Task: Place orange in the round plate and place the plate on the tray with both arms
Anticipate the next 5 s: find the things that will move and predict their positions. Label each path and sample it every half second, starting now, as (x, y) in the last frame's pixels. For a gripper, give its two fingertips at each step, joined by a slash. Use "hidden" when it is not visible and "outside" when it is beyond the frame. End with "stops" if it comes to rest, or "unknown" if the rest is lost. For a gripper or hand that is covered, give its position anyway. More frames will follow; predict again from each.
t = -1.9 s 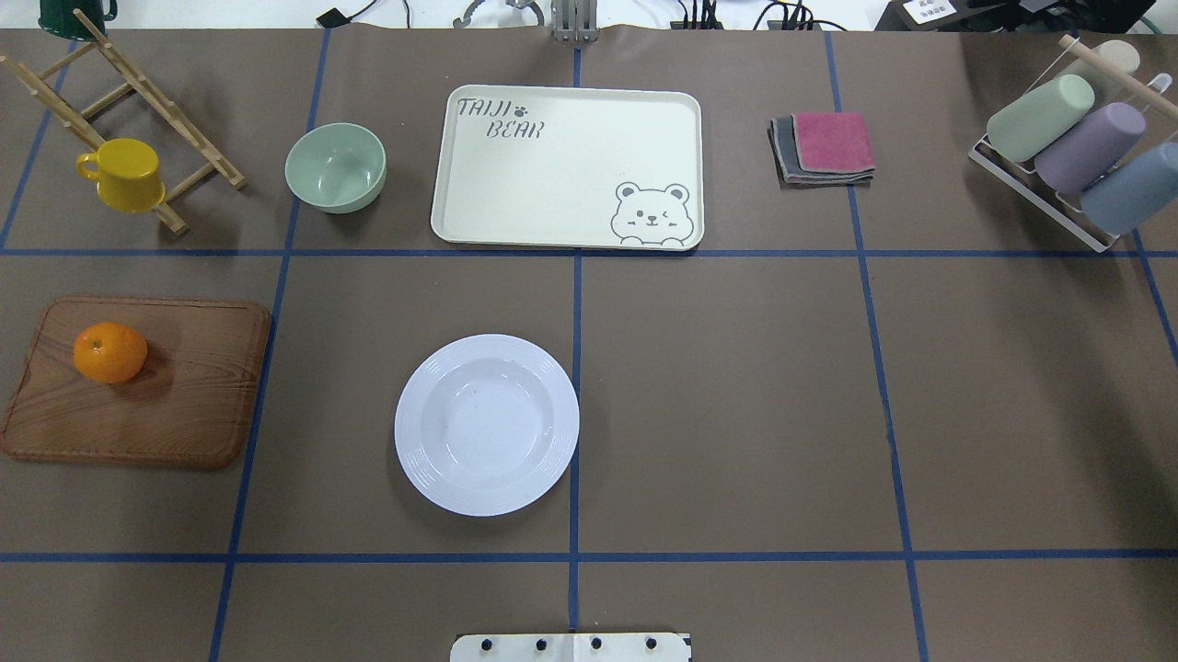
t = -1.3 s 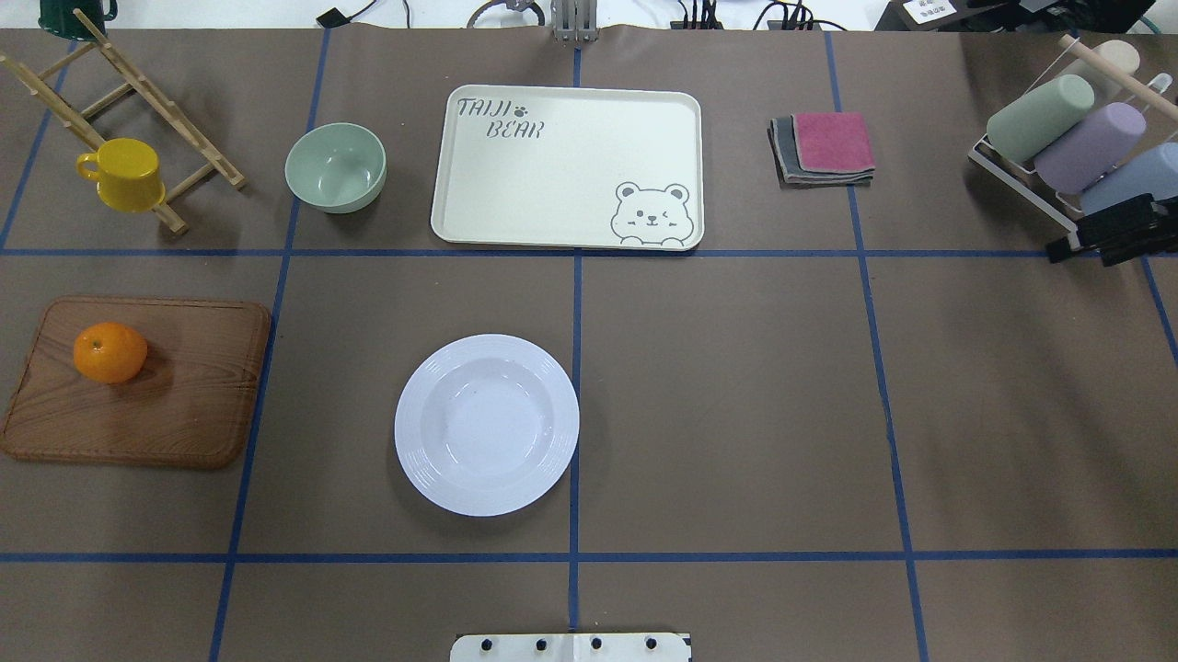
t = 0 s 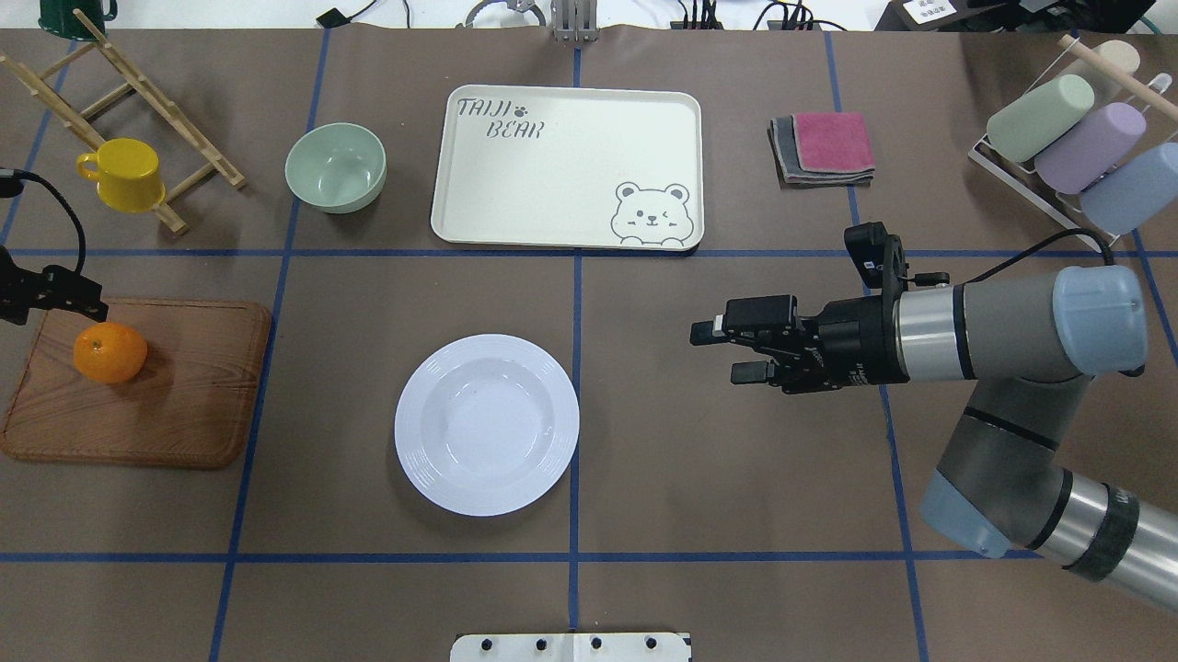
orange: (110, 351) (110, 351) (110, 351) (110, 351) (123, 348) (195, 318) (330, 318) (426, 372) (476, 410) (514, 429) (519, 432)
robot's left gripper: (25, 316)/(99, 314) (50, 331)/(120, 327) (61, 341)/(130, 336) (73, 350)/(141, 345) (94, 347)/(152, 344) (156, 310)/(210, 304) (308, 315)/(363, 300) (409, 377)/(465, 361) (434, 417)/(492, 402) (426, 418)/(496, 399) (407, 410)/(479, 392)
robot's right gripper: (690, 334)/(728, 372) (669, 347)/(708, 384) (664, 352)/(703, 389) (665, 352)/(703, 389) (661, 351)/(699, 388) (605, 365)/(644, 401) (593, 380)/(633, 411) (568, 375)/(610, 404) (565, 380)/(608, 408) (556, 384)/(599, 411) (546, 392)/(590, 419)

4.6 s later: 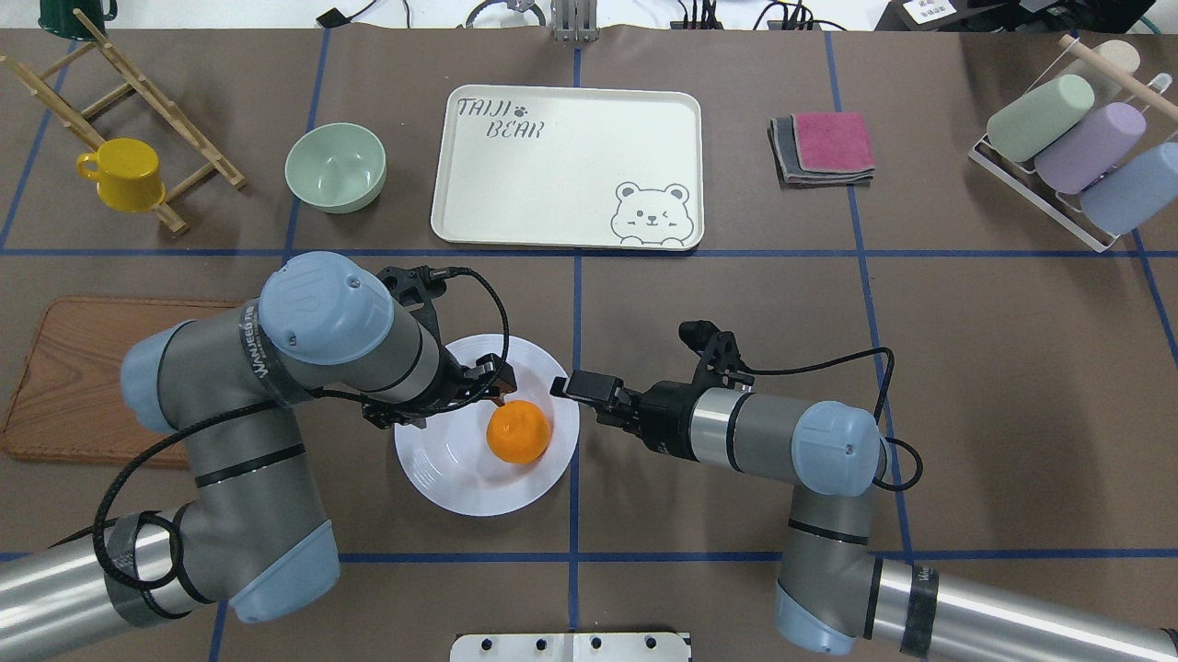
orange: (519, 432) (519, 432) (519, 432) (500, 426) (462, 410) (425, 376) (431, 243) (518, 97) (537, 92) (529, 128) (537, 133)
white round plate: (486, 425) (486, 425) (486, 425) (470, 421) (458, 416) (447, 391) (457, 264) (524, 120) (545, 112) (547, 146) (550, 153)
robot's left gripper: (423, 417)/(494, 398) (404, 409)/(476, 391) (383, 403)/(456, 384) (379, 398)/(452, 379) (368, 388)/(441, 368) (303, 346)/(379, 327) (153, 301)/(231, 300) (81, 273)/(158, 283) (71, 269)/(148, 280) (68, 268)/(145, 279) (61, 263)/(138, 274)
robot's right gripper: (554, 386)/(597, 413) (546, 393)/(589, 419) (535, 402)/(578, 427) (527, 407)/(556, 425) (525, 409)/(527, 410) (514, 395)/(516, 396) (520, 254)/(522, 256) (578, 137)/(578, 139) (585, 138)/(586, 141) (584, 171)/(586, 175) (580, 186)/(608, 217)

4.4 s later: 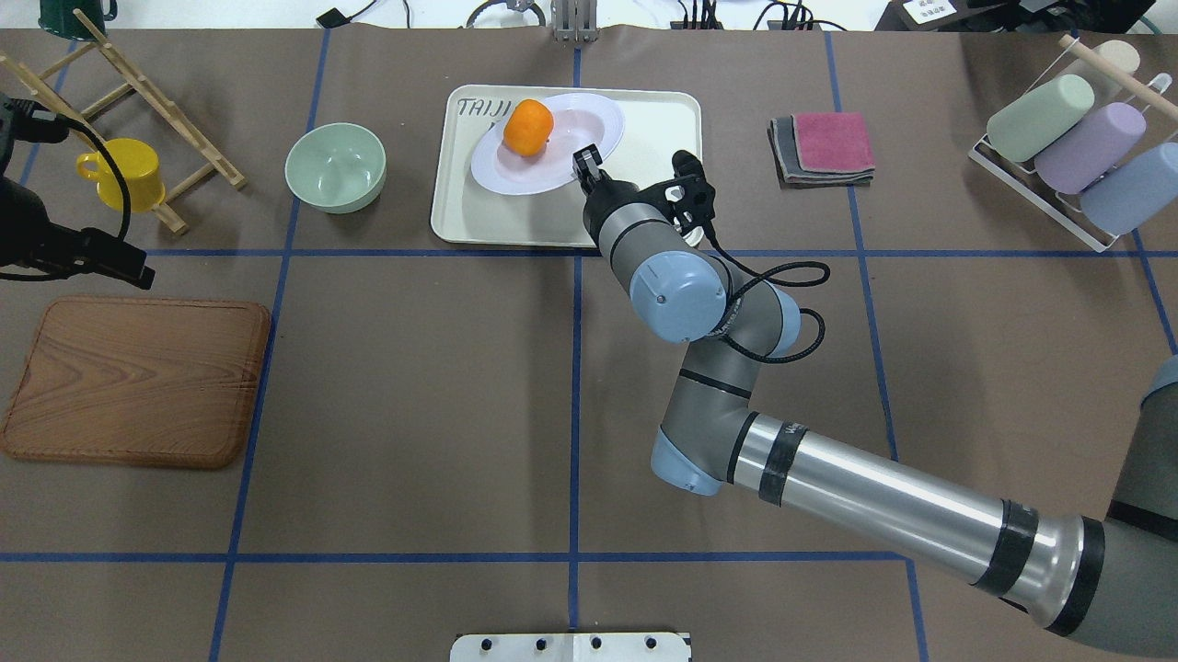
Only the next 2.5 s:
orange: (528, 127) (536, 132) (544, 137) (550, 142) stops
robot's left gripper: (69, 269)/(146, 280) (62, 264)/(139, 275) (52, 258)/(129, 271) (7, 241)/(81, 262) outside outside
robot's right gripper: (584, 167)/(585, 170) (579, 181)/(599, 209) (628, 219)/(690, 242) (757, 175)/(831, 188) (874, 155)/(953, 162) (1103, 207)/outside

